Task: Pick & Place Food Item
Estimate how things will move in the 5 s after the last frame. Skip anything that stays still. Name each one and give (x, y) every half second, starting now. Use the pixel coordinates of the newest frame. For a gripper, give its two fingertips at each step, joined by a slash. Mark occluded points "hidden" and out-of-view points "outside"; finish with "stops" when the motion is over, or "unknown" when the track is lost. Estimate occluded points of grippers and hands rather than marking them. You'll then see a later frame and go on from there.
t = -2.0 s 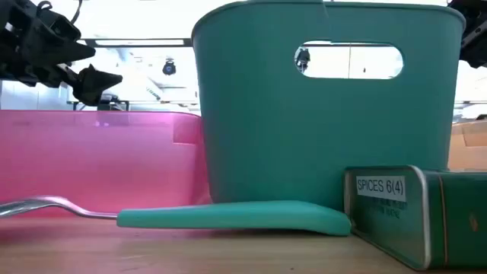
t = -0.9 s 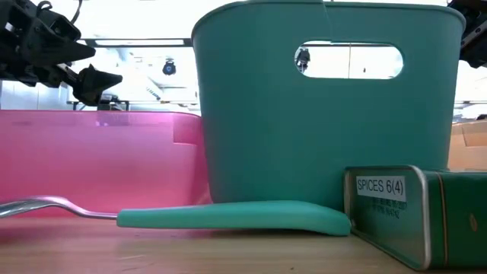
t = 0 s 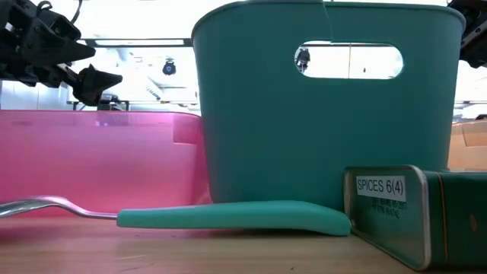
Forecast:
robot's left gripper: (121, 79)/(93, 55) (121, 79)/(93, 55) (121, 78)/(93, 52) (129, 48)/(112, 9) (133, 17)/outside outside (150, 2)/outside (149, 6)/outside (149, 7)/outside (149, 9)/outside (150, 12)/outside
robot's right gripper: (447, 1)/(401, 47) outside/(395, 16) outside/(362, 18) outside/(349, 28) (330, 29)/(331, 54) (314, 81)/(322, 99) (310, 104)/(321, 118) (318, 132)/(328, 139) (331, 161)/(336, 161) (338, 171)/(340, 170) (339, 160)/(341, 160)

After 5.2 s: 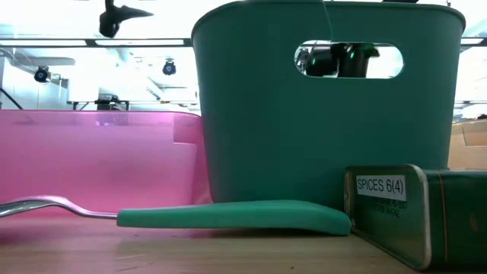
robot's left gripper: (160, 15)/outside (198, 33)/outside (220, 46)/(231, 11) (228, 56)/(242, 20) (232, 52)/(244, 18) (235, 43)/(241, 22) (235, 34)/(241, 11) (235, 21)/outside (228, 13)/outside (214, 28)/(225, 8) (223, 30)/(234, 8)
robot's right gripper: (336, 139)/(339, 140) (307, 73)/(310, 79) (278, 57)/(280, 65) (264, 47)/(267, 56) (260, 45)/(263, 54) (261, 48)/(264, 55) (258, 42)/(265, 57) (278, 36)/(289, 55) (310, 37)/(319, 51) (337, 19)/(347, 32) (350, 13)/(361, 28)

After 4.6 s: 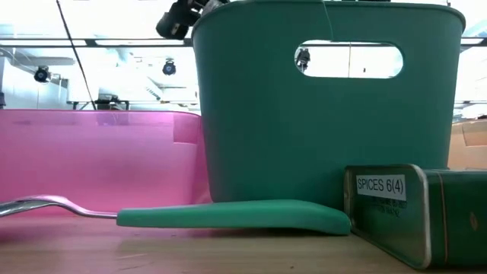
robot's left gripper: (214, 28)/(226, 7) (220, 35)/(233, 13) (227, 68)/(241, 51) (225, 90)/(244, 78) (223, 93)/(247, 84) (217, 105)/(243, 98) (224, 116)/(253, 107) (225, 119)/(253, 110) (230, 118)/(259, 109) (227, 119)/(258, 110) (220, 118)/(269, 102)
robot's right gripper: (340, 15)/(351, 29) (354, 15)/(363, 29) (378, 4)/(380, 24) outside/(397, 4) outside/(389, 13) outside/(385, 14) stops

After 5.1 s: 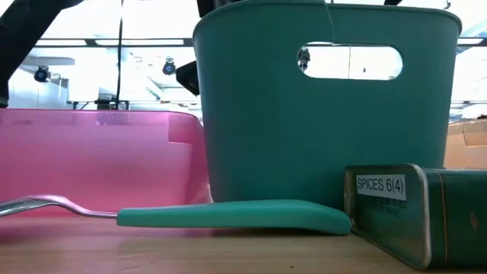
robot's left gripper: (221, 114)/(270, 96) (237, 99)/(282, 75) (224, 57)/(259, 28) (188, 47)/(213, 31) (186, 68)/(201, 53) (213, 8)/outside outside outside stops
robot's right gripper: outside/(381, 13) outside/(380, 13) outside/(398, 12) outside outside outside outside outside outside outside outside

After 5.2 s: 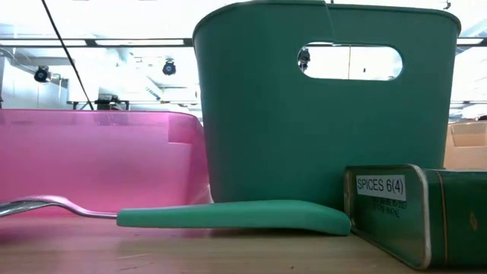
red and orange food packet: hidden hidden (428, 43) (420, 67) hidden hidden hidden hidden hidden hidden hidden
robot's right gripper: outside outside (406, 22)/(406, 22) (393, 62)/(393, 63) (379, 88)/(379, 88) (378, 85)/(378, 85) (403, 75)/(401, 84) (456, 118)/(435, 127) (455, 146)/(433, 141) (444, 166)/(431, 157) (439, 156)/(439, 155)

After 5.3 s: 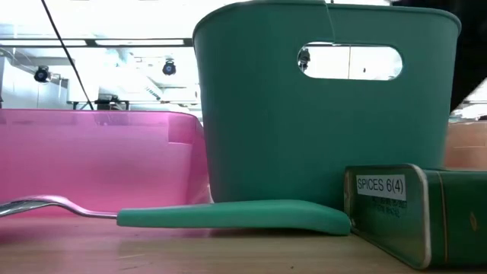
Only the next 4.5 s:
orange translucent bin: (455, 155) (458, 155) (459, 155) (458, 155) (454, 155) (452, 155) (450, 155) (450, 155) (447, 156) (445, 156)
robot's right gripper: (432, 119)/(432, 119) (431, 93)/(431, 94) (438, 99)/(430, 114) (433, 138)/(408, 138) (432, 176)/(408, 160) (422, 169)/(421, 169) (422, 143)/(422, 143) (401, 116)/(401, 116) (356, 125)/(356, 125) (359, 134)/(359, 134)

